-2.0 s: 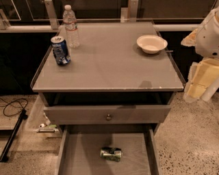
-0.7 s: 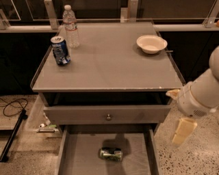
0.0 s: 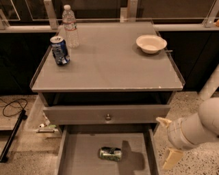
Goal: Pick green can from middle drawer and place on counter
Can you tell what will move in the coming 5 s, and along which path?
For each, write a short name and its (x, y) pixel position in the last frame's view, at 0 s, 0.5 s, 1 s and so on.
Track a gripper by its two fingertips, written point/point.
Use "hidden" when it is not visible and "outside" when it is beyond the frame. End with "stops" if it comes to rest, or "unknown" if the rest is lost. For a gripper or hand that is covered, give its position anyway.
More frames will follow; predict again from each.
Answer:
robot gripper: (156, 119)/(164, 169) (153, 126)/(159, 172) (152, 128)/(157, 174) (144, 130)/(146, 172) (136, 132)/(134, 171) (130, 136)/(126, 174) (123, 139)/(119, 174) (120, 139)/(117, 174) (118, 141)/(115, 170) (115, 145)/(113, 165) (114, 146)/(112, 162)

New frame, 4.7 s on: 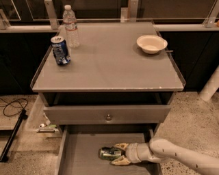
green soda can: (111, 154) (111, 154) (114, 154) (117, 154) (120, 147) (121, 137) (124, 125) (126, 113) (127, 103) (124, 79) (120, 68)
robot gripper: (114, 146)/(112, 163) (114, 147)/(112, 161) (117, 147)/(115, 161) (120, 146)/(119, 163) (122, 138)/(122, 156) (124, 126)/(125, 147) (127, 113)/(128, 135) (129, 101)/(130, 123) (129, 91)/(129, 113) (128, 68)/(126, 89) (124, 58)/(121, 76)

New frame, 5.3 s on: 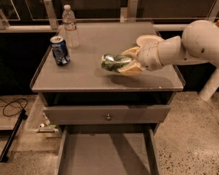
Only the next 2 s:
robot gripper: (121, 54)/(118, 70) (121, 55)/(117, 68) (122, 54)/(116, 67) stops

